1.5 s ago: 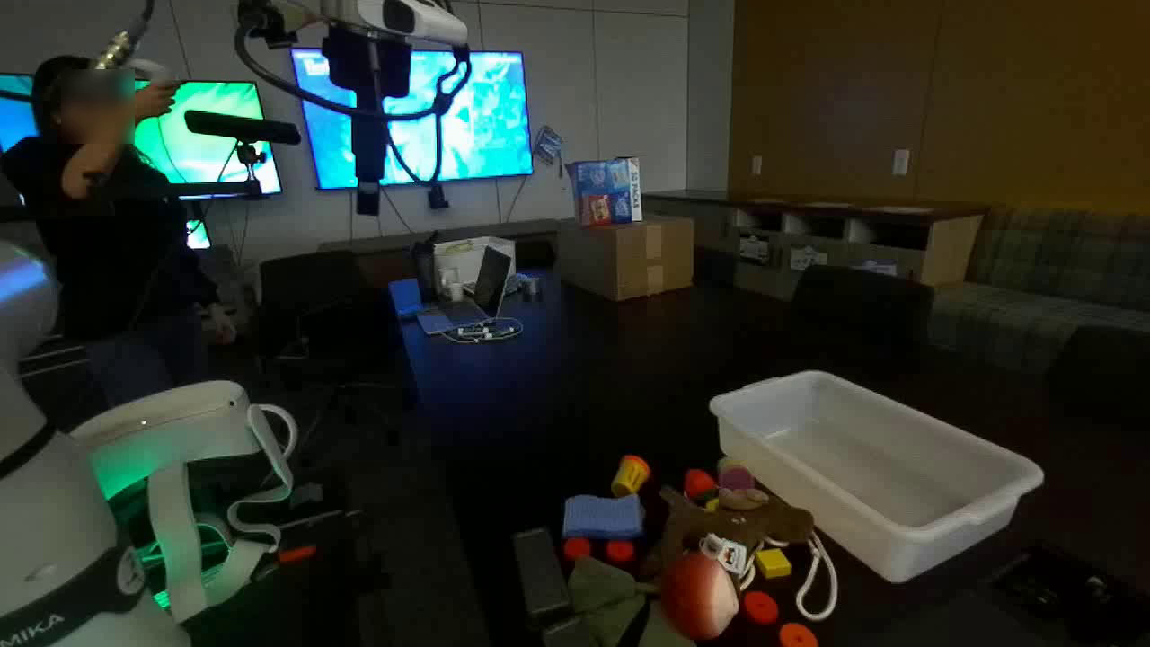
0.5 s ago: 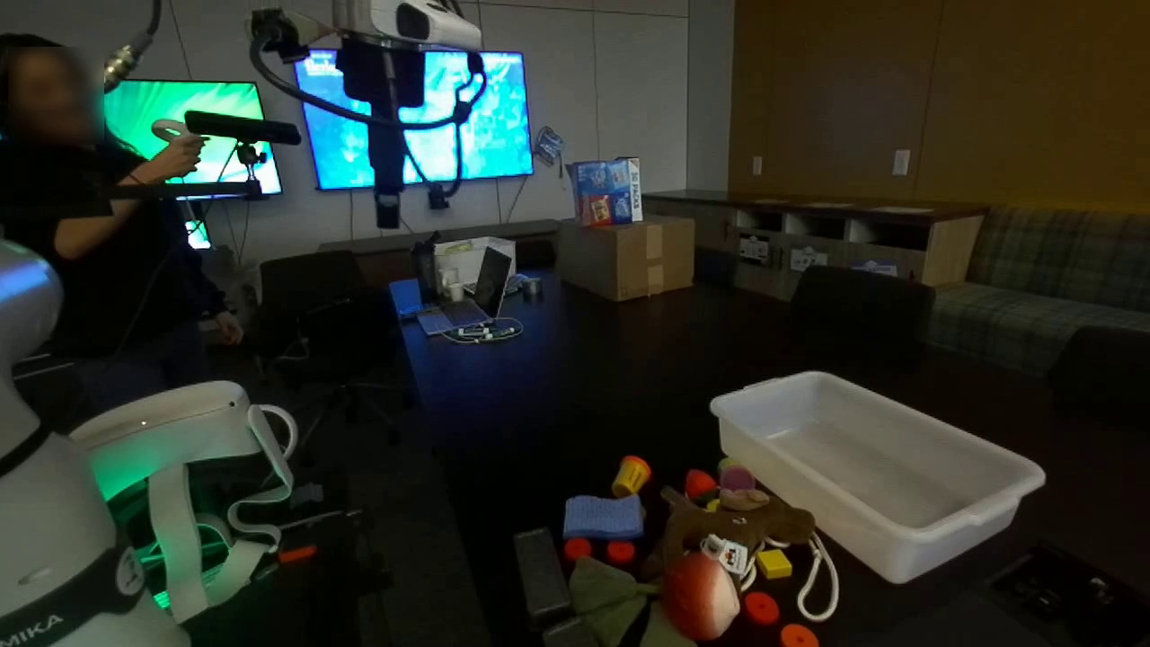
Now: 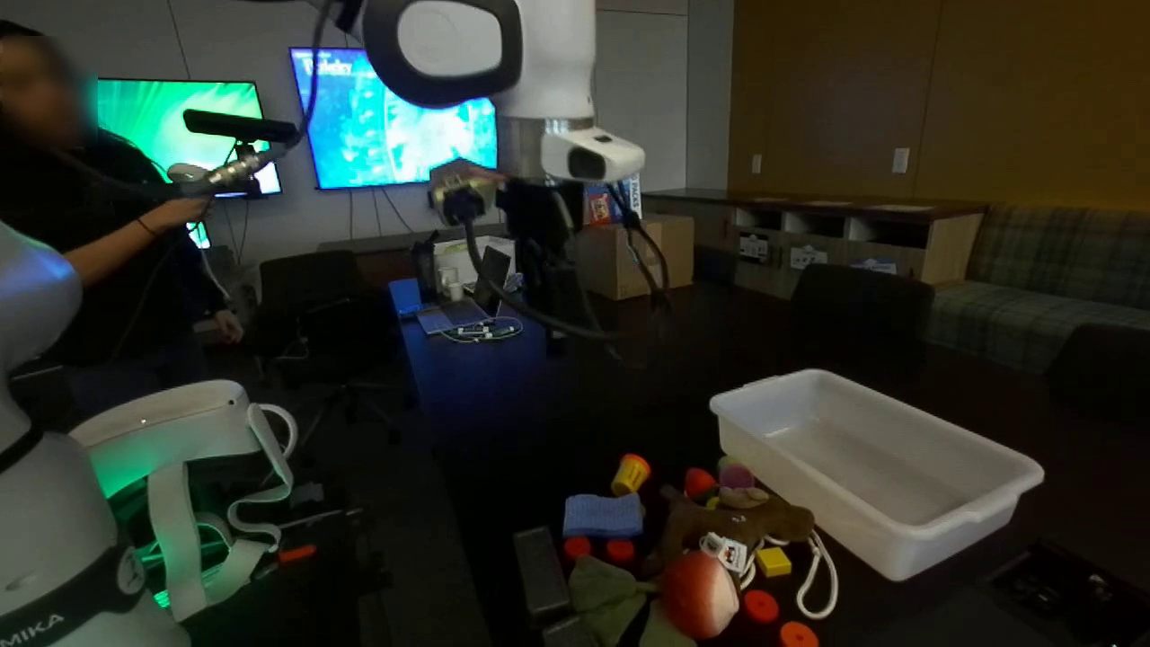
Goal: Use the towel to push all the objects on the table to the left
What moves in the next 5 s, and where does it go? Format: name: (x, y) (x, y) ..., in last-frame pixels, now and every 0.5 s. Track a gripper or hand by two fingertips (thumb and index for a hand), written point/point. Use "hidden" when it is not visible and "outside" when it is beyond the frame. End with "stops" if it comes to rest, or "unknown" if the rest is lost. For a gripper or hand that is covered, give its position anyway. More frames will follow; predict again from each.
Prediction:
hand on the left: (187, 199)/(210, 205) (180, 233)/(204, 238) (174, 266)/(197, 272) (168, 298)/(191, 303) (164, 320)/(186, 327) (143, 312)/(162, 324) outside outside outside (132, 273)/(150, 283) (165, 265)/(183, 274)
gripper: (563, 359)/(542, 321) (687, 489)/(657, 435) (809, 619)/(767, 539) outside/(845, 640) outside outside outside outside outside outside outside

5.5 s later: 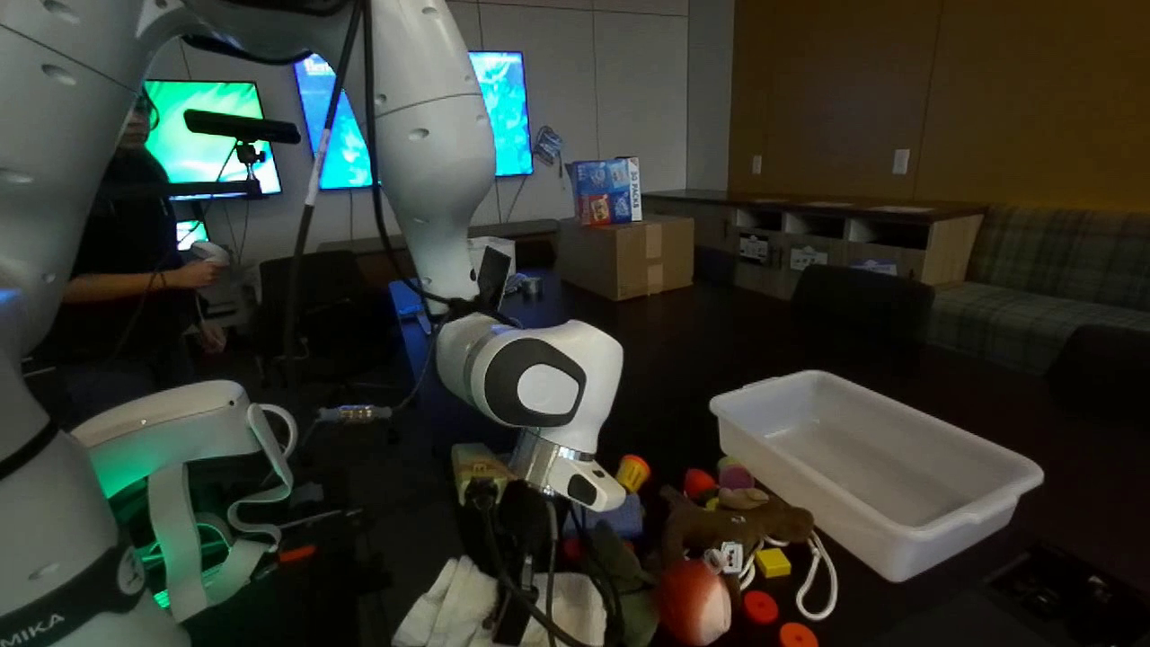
white towel: (501, 616) (477, 542) (456, 469) (520, 410) (628, 421) (707, 508) (785, 595) (787, 642) (679, 626) (649, 567) (605, 496)
brown plush animal: (730, 528) (730, 528) (730, 528) (730, 528) (730, 528) (730, 528) (730, 528) (730, 528) (743, 526) (730, 503) (689, 474)
plush radish with green leaves: (661, 597) (656, 597) (656, 597) (656, 597) (656, 597) (656, 597) (656, 597) (653, 597) (638, 575) hidden hidden
yellow tub with orange lid: (629, 476) (631, 478) (632, 480) (632, 480) (632, 480) (632, 480) (632, 480) (632, 480) hidden hidden (620, 433)
red toy strawberry: (699, 483) (699, 483) (699, 483) (699, 483) (699, 483) hidden hidden hidden hidden (709, 464) (713, 452)
red disc: (575, 548) (557, 504) (557, 489) (557, 489) (557, 489) (557, 489) (557, 489) (557, 489) (557, 489) (553, 489) hidden
hand on the left: (201, 259)/(217, 268) (235, 256)/(251, 263) (253, 214)/(268, 219) (219, 194)/(238, 203) (186, 201)/(210, 208) (182, 236)/(205, 244) (177, 271)/(200, 279) (179, 278)/(200, 287) (215, 267)/(235, 276) (272, 274)/(288, 280) (291, 269)/(305, 274)
gripper: outside/(488, 644) (465, 541)/(463, 538) (448, 469)/(446, 467) (503, 402)/(501, 400) (620, 417)/(618, 414) (737, 520)/(734, 515) outside outside outside (627, 574)/(626, 572) (587, 507)/(586, 506)

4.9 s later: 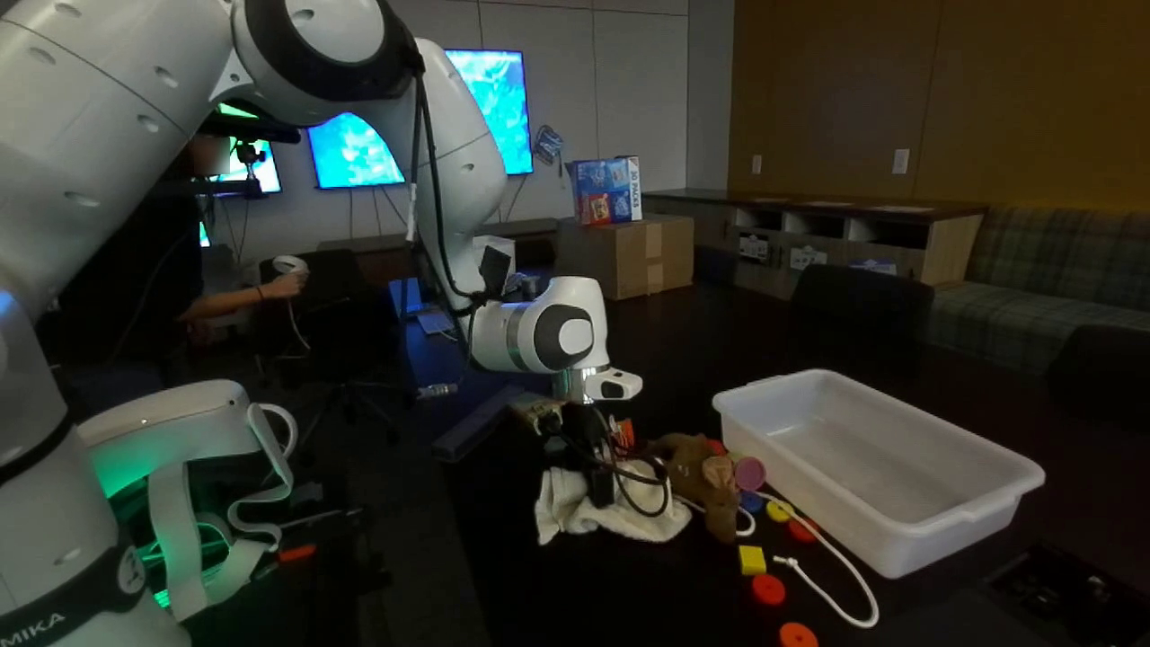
white towel: (613, 503) (561, 450) (544, 412) (593, 419) (657, 441) (813, 563) (862, 608) (889, 633) (851, 602) (797, 560) (718, 500)
brown plush animal: (695, 476) (655, 462) (654, 462) (654, 462) (654, 462) (654, 462) (654, 462) (654, 462) (654, 462) (644, 457) (613, 444)
yellow tub with orange lid: (620, 435) (615, 415) (603, 393) (596, 390) (589, 386) (589, 386) (589, 386) (589, 386) (589, 386) (589, 386) hidden
white rope: (810, 555) (803, 548) (803, 548) (803, 548) (803, 548) (803, 548) (803, 548) (803, 548) (775, 537) (741, 516) (701, 478)
red disc: (767, 588) (767, 588) (767, 588) (767, 588) (767, 588) hidden hidden (767, 588) (733, 565) (690, 539) (635, 512)
orange disc: (798, 636) (798, 636) (798, 636) (798, 636) (798, 636) hidden hidden hidden hidden (707, 570) (670, 550)
hand on the left: (289, 271)/(304, 277) (298, 249)/(313, 252) (284, 220)/(299, 224) (230, 211)/(249, 215) (186, 209)/(209, 215) (207, 252)/(230, 261) (222, 280)/(244, 288) (235, 291)/(256, 295) (246, 285)/(265, 288) (260, 279)/(277, 281) (279, 269)/(296, 271)
hand on the right: outside outside outside outside (238, 337)/(230, 353) (227, 341)/(220, 356) (219, 346)/(212, 360) (212, 349)/(205, 363) outside outside outside
gripper: (594, 516)/(592, 514) (543, 458)/(541, 456) (528, 412)/(527, 411) (567, 392)/(566, 390) (642, 441)/(641, 439) (777, 565)/(775, 561) outside outside (835, 628)/(833, 624) (772, 561)/(770, 558) (702, 506)/(700, 503)

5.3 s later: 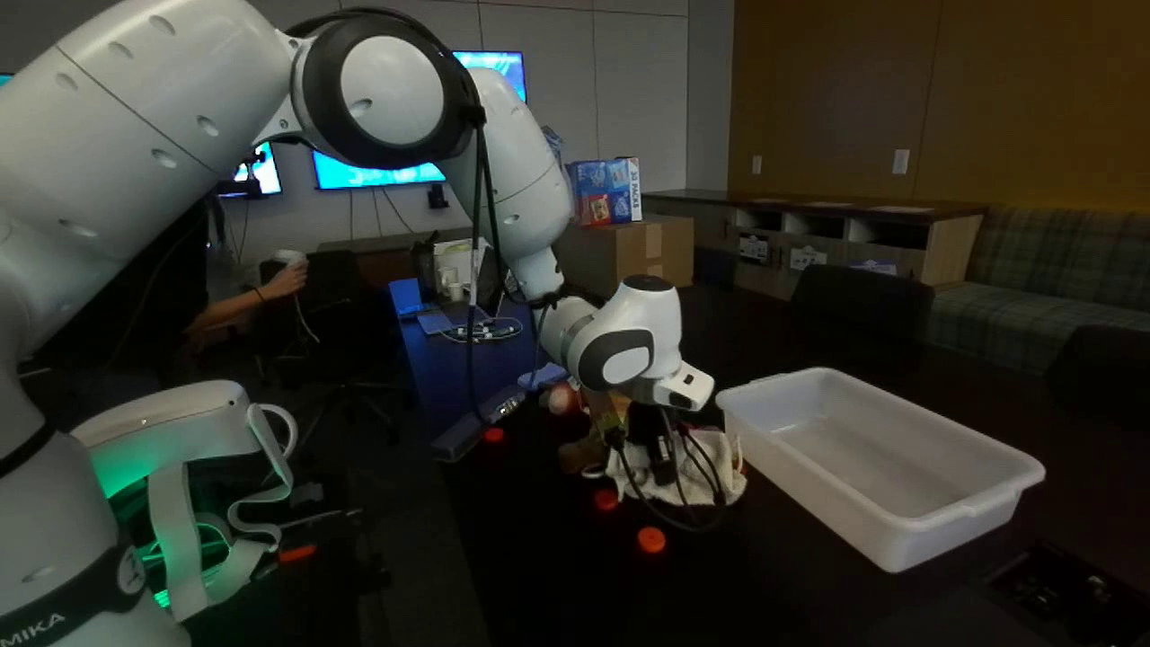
white towel: (676, 467) (596, 428) (568, 408) (639, 409) (729, 505) (746, 603) (666, 541) (585, 479) (546, 439) (620, 460) (694, 481)
blue sponge: (543, 377) (532, 372) hidden (526, 358) (526, 358) (526, 358) hidden hidden hidden hidden (526, 358)
brown plush animal: (597, 437) (547, 395) (534, 390) (545, 390) stops
plush radish with green leaves: (562, 399) hidden hidden (530, 376) stops
yellow tub with purple lid: hidden (700, 420) (692, 431) (694, 444) hidden hidden hidden hidden (692, 433) hidden hidden
white rope: (679, 458) (618, 429) (584, 417) stops
red disc: (606, 498) (591, 496) (591, 496) (591, 496) (591, 496) (591, 496) hidden hidden hidden hidden (537, 433)
orange disc: (650, 539) (650, 539) (650, 539) (650, 539) (650, 539) (650, 539) hidden hidden hidden hidden (550, 422)
hand on the left: (289, 264)/(305, 266) (295, 251)/(311, 253) (275, 214)/(291, 214) (226, 216)/(246, 219) (196, 245)/(219, 250) (208, 274)/(229, 279) (226, 258)/(245, 263) (245, 242)/(261, 246) (262, 234)/(276, 238) (272, 250)/(288, 254) (283, 265)/(299, 270)
gripper: (656, 477)/(654, 475) (579, 438)/(579, 436) (558, 410)/(557, 408) (624, 401)/(623, 400) (717, 499)/(716, 496) (726, 619)/(725, 615) (635, 577)/(634, 574) (564, 493)/(562, 491) (504, 427)/(503, 426) (551, 422)/(550, 420) (665, 467)/(663, 465)

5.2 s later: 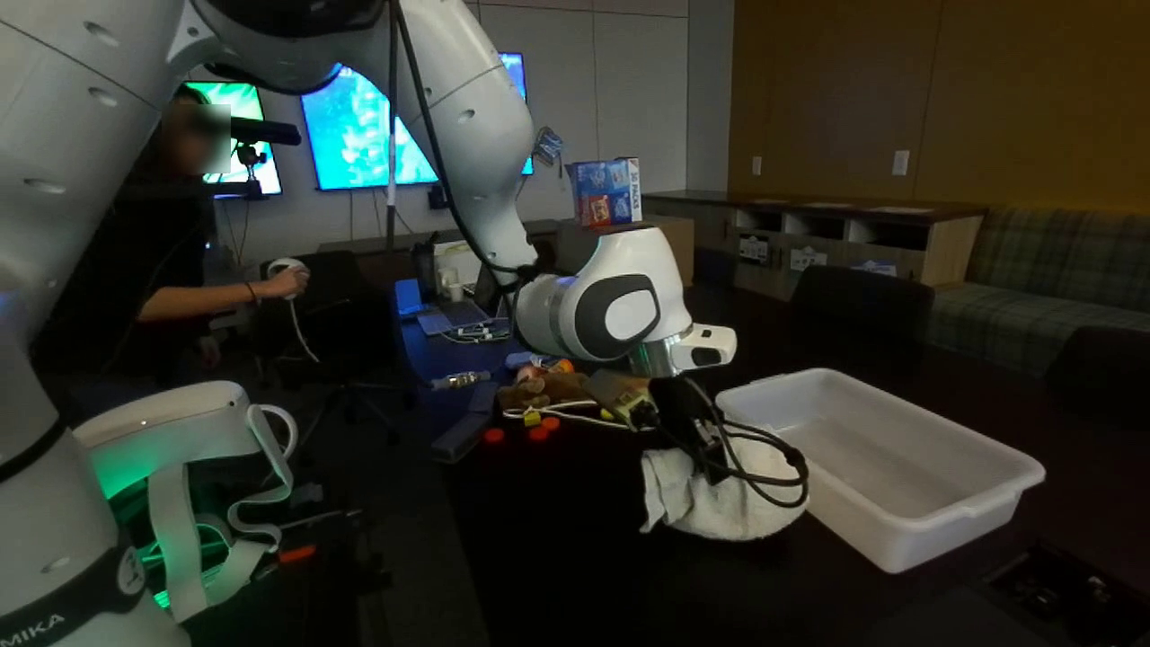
white towel: (724, 489) (754, 502) (739, 482) (703, 446) (658, 416) (618, 384) (627, 318) (694, 278) (753, 309) (747, 393) (745, 456)
hand on the left: (287, 271)/(304, 277) (306, 281)/(322, 285) (307, 268)/(322, 272) (309, 258)/(323, 261) (304, 242)/(317, 244) (299, 211)/(312, 212) (293, 168)/(307, 170) (301, 168)/(317, 170) (281, 191)/(297, 194) (267, 226)/(283, 231) (296, 258)/(312, 262)
hand on the right: (217, 347)/(210, 361) (212, 347)/(205, 361) outside outside outside outside (241, 325)/(234, 340) (246, 327)/(239, 341) stops
gripper: (703, 485)/(700, 483) (741, 505)/(738, 503) (728, 492)/(726, 491) (690, 450)/(688, 449) (646, 419)/(644, 418) (602, 389)/(601, 389) (608, 318)/(607, 318) (681, 269)/(679, 268) (746, 302)/(744, 301) (724, 388)/(722, 387) (727, 462)/(724, 461)

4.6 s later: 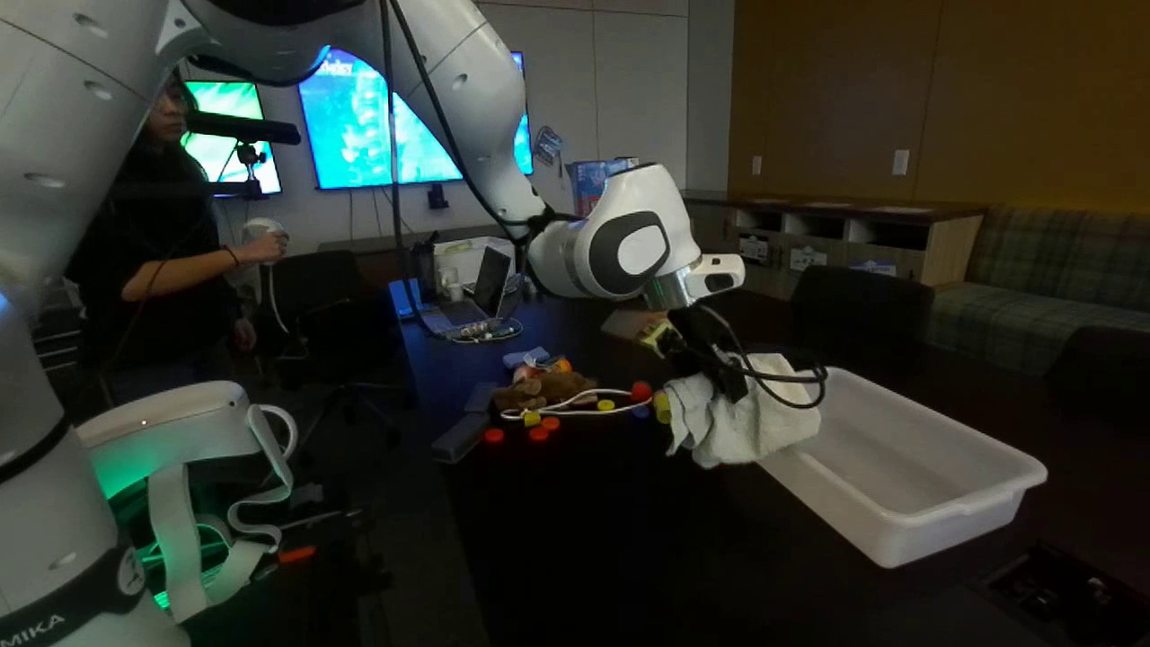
white towel: (742, 412) (745, 467) (732, 477) (727, 468) (712, 454) (696, 439) (681, 424) (679, 408) (696, 385) (754, 346) (843, 318)
hand on the left: (266, 234)/(282, 239) (303, 264)/(319, 268) (317, 272)/(333, 276) (325, 275)/(340, 278) (330, 273)/(345, 276) (334, 271)/(349, 274) (338, 267)/(353, 269) (343, 247)/(356, 248) (348, 233)/(361, 235) outside outside
gripper: (723, 405)/(720, 404) (728, 471)/(726, 469) (718, 486)/(716, 485) (716, 479)/(714, 477) (720, 474)/(718, 472) (696, 456)/(694, 455) (669, 438)/(668, 437) (663, 425)/(662, 424) (678, 386)/(676, 385) (741, 351)/(740, 350) (830, 316)/(828, 315)

